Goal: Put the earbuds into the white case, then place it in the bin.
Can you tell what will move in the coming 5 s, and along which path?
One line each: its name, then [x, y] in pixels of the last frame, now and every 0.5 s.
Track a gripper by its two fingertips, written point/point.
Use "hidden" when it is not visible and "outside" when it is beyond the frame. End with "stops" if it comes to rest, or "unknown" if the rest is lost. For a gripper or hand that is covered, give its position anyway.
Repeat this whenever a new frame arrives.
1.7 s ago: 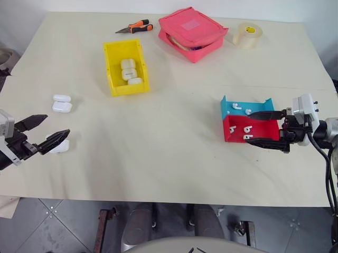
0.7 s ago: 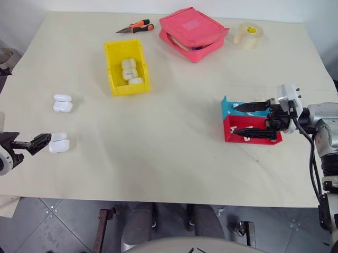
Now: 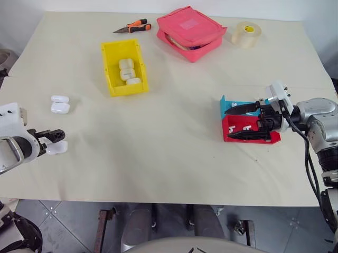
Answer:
white earbud case: [58, 143] [58, 143] [58, 143] [58, 143] [58, 143] [77, 125] [125, 80] [172, 85] [197, 115] [211, 129] [213, 131]
left gripper: [45, 139]/[64, 135] [45, 141]/[65, 137] [46, 143]/[68, 140] [48, 145]/[72, 143] [49, 145]/[75, 144] [69, 126]/[94, 126] [117, 79]/[139, 88] [168, 79]/[182, 96] [200, 106]/[203, 128] [217, 120]/[216, 144] [219, 122]/[219, 145]
right gripper: [224, 112]/[227, 136] [225, 113]/[227, 136] [225, 114]/[228, 137] [227, 116]/[228, 139] [228, 117]/[230, 141] [233, 117]/[233, 140] [245, 112]/[241, 136] [258, 115]/[250, 136] [266, 125]/[257, 144] [260, 131]/[254, 148] [257, 133]/[253, 144]

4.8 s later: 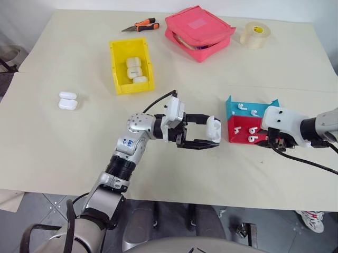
white earbud: [252, 139] [252, 139] [252, 139] [252, 139] [252, 139] [252, 139] [248, 128] [235, 114] [223, 115] [220, 116] [219, 122]
right gripper: [258, 132]/[255, 144] [255, 133]/[252, 145] [252, 134]/[249, 145] [251, 134]/[248, 146] [251, 134]/[249, 145] [252, 135]/[249, 144] [247, 126]/[244, 132] [233, 112]/[230, 117] [221, 113]/[217, 119] [218, 114]/[215, 120] [217, 119]/[214, 125]

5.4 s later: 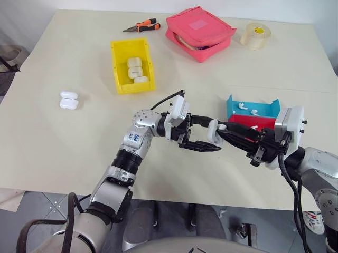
white earbud case: [215, 133] [212, 128] [208, 112] [198, 110] [200, 115] [200, 119] [199, 120] [198, 120] [198, 119] [199, 116] [208, 113]
white earbud: [221, 127] [217, 123] [211, 108] [201, 105] [203, 110] [203, 114] [202, 116] [201, 115] [201, 114] [202, 112] [211, 109]
white earbud: [242, 106] [242, 106] [242, 106] [240, 105] [240, 105] [239, 105] [238, 104] [238, 104] [238, 104] [232, 95] [219, 103]
left gripper: [221, 125]/[221, 149] [219, 119]/[217, 143] [214, 104]/[214, 126] [203, 101]/[203, 123] [206, 106]/[205, 129] [206, 110]/[205, 133] [205, 112]/[204, 135] [204, 111]/[204, 134] [204, 110]/[204, 133] [205, 108]/[205, 130] [213, 105]/[213, 127]
right gripper: [219, 123]/[216, 131] [220, 120]/[214, 131] [242, 113]/[235, 125] [261, 93]/[254, 102] [251, 94]/[247, 102] [239, 96]/[236, 105] [237, 97]/[233, 105] [237, 99]/[234, 105] [237, 101]/[234, 106] [232, 92]/[228, 98] [218, 100]/[214, 106]

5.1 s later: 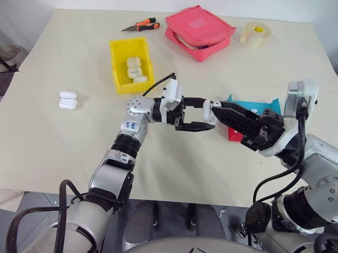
white earbud case: [210, 113] [213, 115] [211, 115] [210, 117] [210, 119] [210, 118] [209, 114] [207, 112] [205, 113] [207, 110] [197, 86]
white earbud: [216, 105] [218, 107] [214, 113] [212, 119] [212, 121] [212, 122] [211, 119] [209, 117] [207, 117] hidden hidden
left gripper: [215, 104]/[215, 126] [218, 106]/[218, 130] [217, 107]/[217, 131] [217, 109]/[216, 132] [218, 111]/[215, 134] [217, 111]/[215, 133] [216, 106]/[214, 129] [214, 104]/[212, 127] [211, 105]/[208, 127] [211, 101]/[210, 123] [197, 76]/[202, 97]
right gripper: [215, 103]/[211, 109] [217, 104]/[214, 110] [213, 111]/[210, 117] [211, 116]/[207, 123] [211, 119]/[208, 126] [212, 120]/[208, 128] [214, 125]/[209, 134] [218, 125]/[213, 134] [220, 100]/[219, 104] [205, 97]/[204, 100] [229, 104]/[226, 110]

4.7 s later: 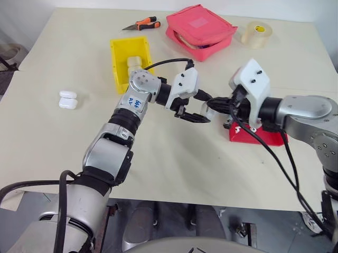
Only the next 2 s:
white earbud case: [209, 109] [188, 71] [162, 51] [137, 58] [132, 62]
left gripper: [213, 99]/[211, 121] [186, 61]/[196, 80] [155, 43]/[172, 56] [131, 46]/[152, 57] [126, 46]/[147, 64]
right gripper: [208, 101]/[206, 104] [243, 105]/[239, 113] [266, 101]/[259, 117] [269, 89]/[260, 112] [270, 87]/[261, 111]

